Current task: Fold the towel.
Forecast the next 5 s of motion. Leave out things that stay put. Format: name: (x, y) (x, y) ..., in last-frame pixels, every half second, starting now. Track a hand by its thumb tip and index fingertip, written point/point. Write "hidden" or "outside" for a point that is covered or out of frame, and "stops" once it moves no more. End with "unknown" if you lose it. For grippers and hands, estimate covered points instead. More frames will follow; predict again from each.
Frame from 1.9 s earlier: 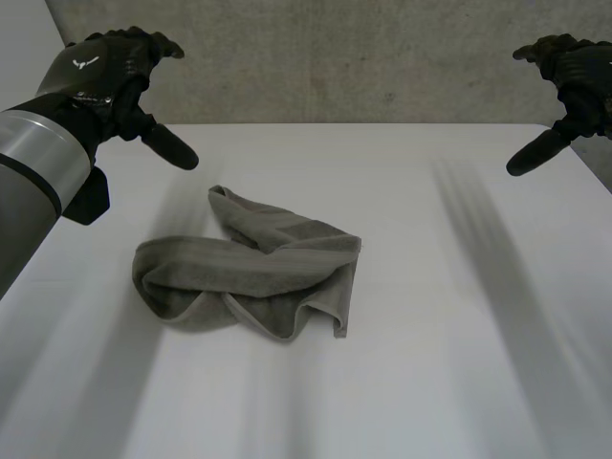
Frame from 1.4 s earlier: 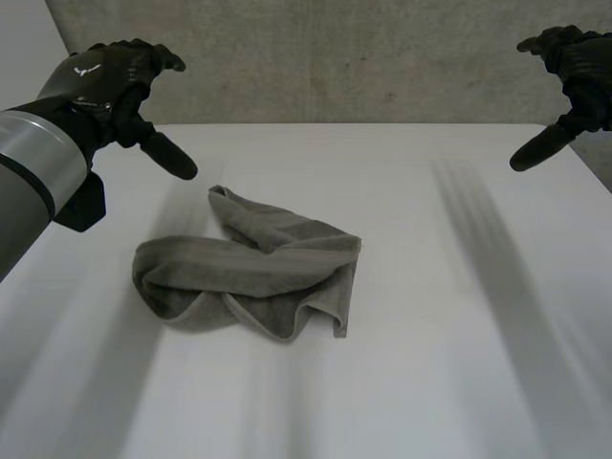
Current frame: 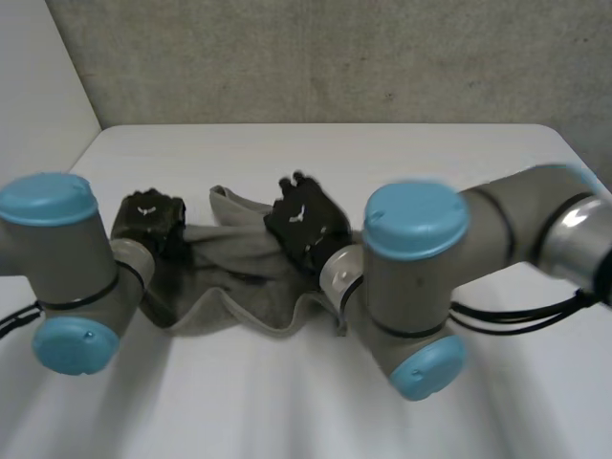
gray towel: (253, 267) (295, 151) (336, 162) (360, 282) stops
left robot hand: (185, 256)/(182, 237) outside outside (339, 306)/(389, 194) (265, 251)/(302, 150) (240, 280)/(267, 204) (243, 293)/(272, 221) (245, 299)/(277, 227) (243, 300)/(280, 229) (246, 301)/(285, 229) (247, 302)/(287, 230)
right robot hand: (298, 268)/(270, 228) outside outside (454, 240)/(405, 145) (431, 292)/(378, 187) (355, 389)/(301, 301) (373, 335)/(332, 273) (352, 363)/(301, 284) (342, 370)/(304, 314) (346, 371)/(306, 299) (347, 357)/(312, 304)

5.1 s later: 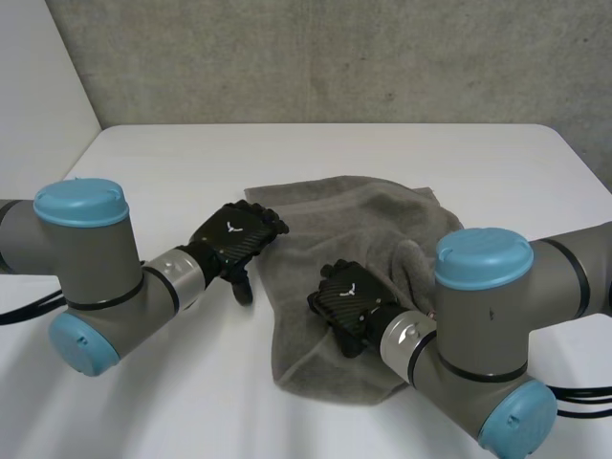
gray towel: (360, 283) (360, 283) (365, 280) (386, 263) (394, 267) (400, 268) (407, 269) (387, 304) (354, 268) (334, 84) (325, 121)
left robot hand: (247, 302)/(287, 230) (251, 304)/(288, 232) (252, 304)/(290, 232) (261, 299)/(293, 226) (279, 293)/(304, 221) (291, 283)/(308, 240) (288, 254)/(300, 229) (204, 265)/(215, 239) (199, 232)/(208, 204) (183, 121)/(196, 86) (189, 188)/(202, 156)
right robot hand: (347, 353)/(314, 307) (351, 340)/(314, 280) (356, 341)/(327, 295) (400, 258)/(381, 230) (416, 257)/(398, 230) (426, 244)/(412, 220) (429, 232)/(416, 210) (503, 304)/(471, 277) (491, 198)/(464, 174) (503, 103)/(476, 61) (513, 143)/(491, 104)

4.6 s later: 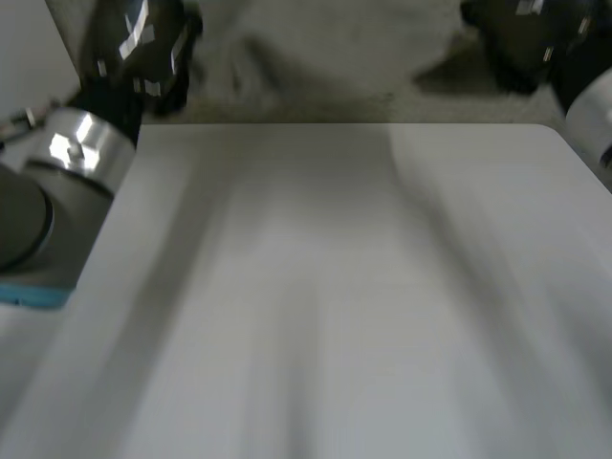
gray towel: (330, 48) (324, 140) (318, 231) (324, 234) (339, 229) (325, 119) (311, 8) (329, 139) (339, 223) (338, 234) (337, 246)
left robot hand: (180, 99)/(193, 62) (192, 211)/(205, 179) (204, 323)/(216, 296) (189, 329)/(202, 302) (169, 320)/(182, 292) outside outside outside (157, 249)/(166, 229) (161, 234)/(170, 213) (165, 218)/(173, 197)
right robot hand: (505, 84)/(478, 38) (515, 158)/(494, 121) (526, 231)/(511, 204) (546, 234)/(533, 208) (564, 245)/(552, 220) outside outside outside (527, 238)/(512, 215) (516, 225)/(502, 203) (505, 212)/(492, 191)

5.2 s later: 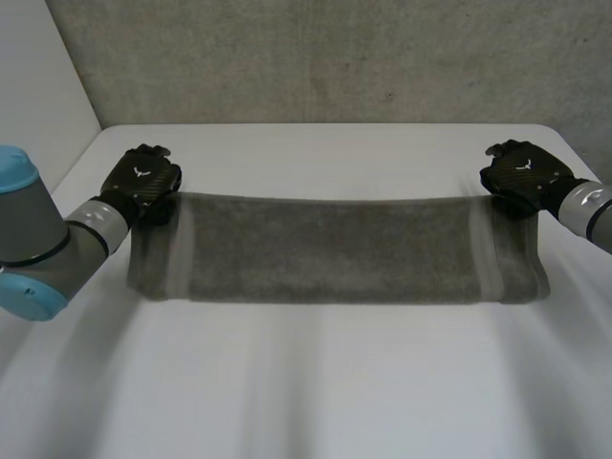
gray towel: (337, 251) (336, 252) (335, 252) (335, 252) (375, 259) (392, 267) (353, 269) (348, 269) (348, 269) (351, 271) (358, 275)
left robot hand: (166, 212)/(175, 190) (164, 215)/(172, 163) (163, 230)/(173, 153) (169, 292)/(188, 215) (162, 306)/(184, 229) (152, 284)/(171, 203) (152, 265)/(169, 180) (204, 258)/(219, 168) (287, 270)/(298, 182) (293, 302)/(302, 224) (275, 291)/(280, 211)
right robot hand: (500, 207)/(488, 186) (508, 196)/(488, 141) (515, 201)/(488, 124) (518, 265)/(492, 221) outside outside (320, 258)/(285, 217) (304, 279)/(268, 225) (383, 291)/(350, 222) (439, 320)/(416, 282) (448, 323)/(429, 287)

